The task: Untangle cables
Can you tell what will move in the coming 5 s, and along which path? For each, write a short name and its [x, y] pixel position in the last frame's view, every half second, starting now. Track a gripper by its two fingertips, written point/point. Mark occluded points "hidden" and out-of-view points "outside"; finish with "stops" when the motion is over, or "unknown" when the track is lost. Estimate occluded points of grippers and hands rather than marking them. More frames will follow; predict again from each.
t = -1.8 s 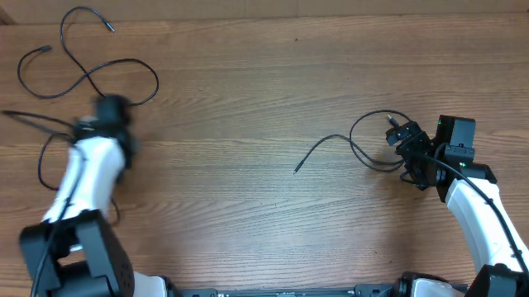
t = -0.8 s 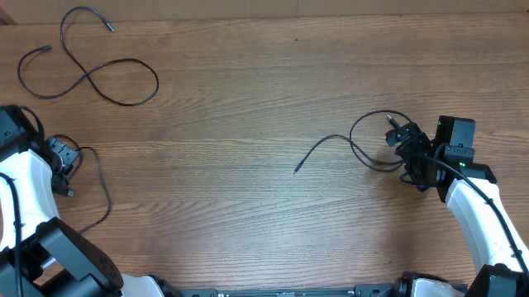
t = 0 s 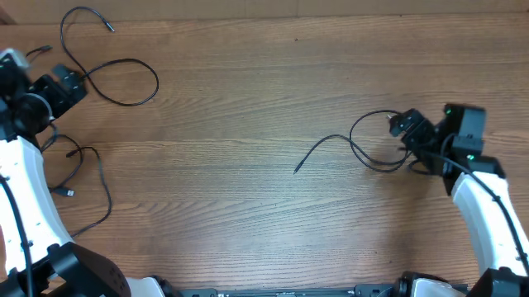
thin black cable with small plugs: [365, 142] [365, 142] [365, 142] [329, 136] [315, 135] stops
robot's left gripper: [57, 99]/[88, 74] [117, 81]/[153, 66] [126, 80]/[163, 68] [132, 80]/[169, 69] [192, 76]/[230, 75] [257, 109]/[292, 99] [270, 145]/[299, 133] [276, 135]/[298, 127] [280, 134]/[301, 129] [280, 126]/[300, 121] [279, 130]/[300, 129]
robot's right gripper: [399, 121]/[426, 147] [406, 145]/[435, 162] [403, 158]/[414, 163] [361, 147]/[361, 147] [329, 122]/[357, 130] [365, 103]/[397, 118] [380, 107]/[411, 124] stops

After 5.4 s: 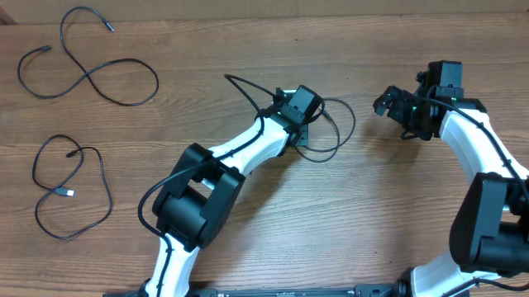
thin black cable with small plugs: [309, 134] [269, 134] [228, 134] [196, 134] stops
robot's left gripper: [281, 132]/[291, 132] [243, 117]/[243, 117] [164, 131]/[164, 131] [138, 115]/[173, 94] [147, 114]/[183, 93] [139, 116]/[177, 94] [119, 136]/[162, 108] [155, 147]/[196, 124] [223, 128]/[224, 128] [270, 138]/[270, 138] [259, 140]/[259, 140]
robot's right gripper: [379, 107]/[411, 125] [379, 107]/[411, 125] [379, 107]/[411, 125] [380, 99]/[412, 117] [365, 132]/[395, 152] [383, 116]/[419, 134] [391, 114]/[429, 130] [386, 111]/[418, 125] [394, 112]/[411, 119] [394, 110]/[411, 117] [394, 105]/[412, 112]

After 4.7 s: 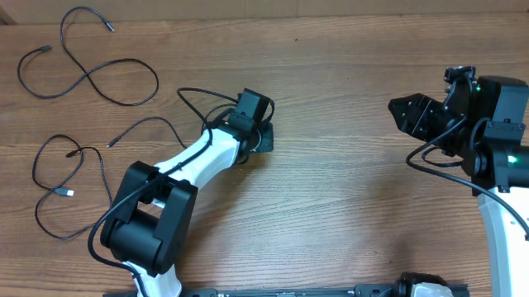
thin black cable with small plugs: [196, 134] [196, 134] [191, 135] [174, 137] stops
robot's left gripper: [259, 138]/[260, 138] [266, 144]/[266, 144] [240, 143]/[240, 143] [195, 118]/[223, 114] [124, 134]/[174, 118] [75, 161]/[128, 135] [77, 182]/[130, 156] [77, 182]/[130, 157] [55, 204]/[109, 174] [29, 256]/[84, 223] [38, 295]/[92, 263]
robot's right gripper: [394, 108]/[413, 115] [391, 108]/[409, 116] [390, 104]/[410, 113] [385, 88]/[419, 102] [390, 79]/[426, 91] [450, 2]/outside [435, 20]/[495, 13] [428, 54]/[485, 49] [450, 113]/[522, 100] [451, 123]/[525, 109] [443, 164]/[521, 140]

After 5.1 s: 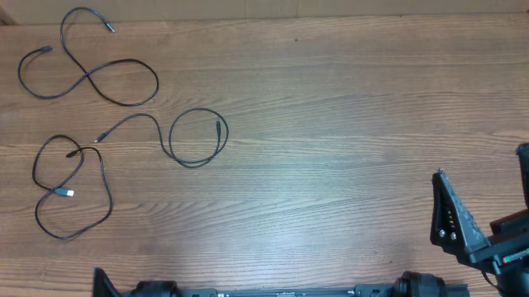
robot's left gripper: outside/[97, 267] outside/[102, 283] outside/[100, 279] [70, 240]/[116, 219] [114, 181]/[153, 166] [134, 178]/[174, 169] stops
robot's right gripper: [443, 167]/[522, 143] [442, 168]/[520, 144] [441, 168]/[519, 144] [441, 168]/[519, 144] [441, 181]/[520, 156] [438, 184]/[516, 157] [437, 223]/[520, 190] outside outside outside [431, 295]/[527, 262]

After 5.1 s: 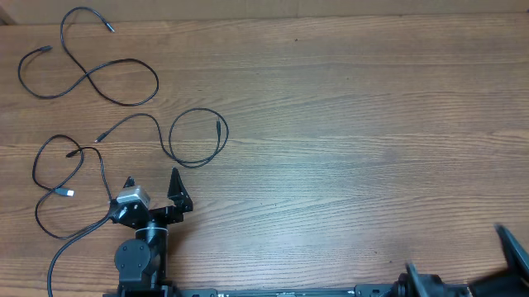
robot's right gripper: [416, 254]/[499, 221] [388, 188]/[445, 166] [393, 169]/[442, 163] [400, 165]/[444, 168] [397, 169]/[438, 177] [401, 165]/[440, 174] [399, 157]/[439, 157] [390, 163]/[430, 166] [385, 165]/[427, 166] stops

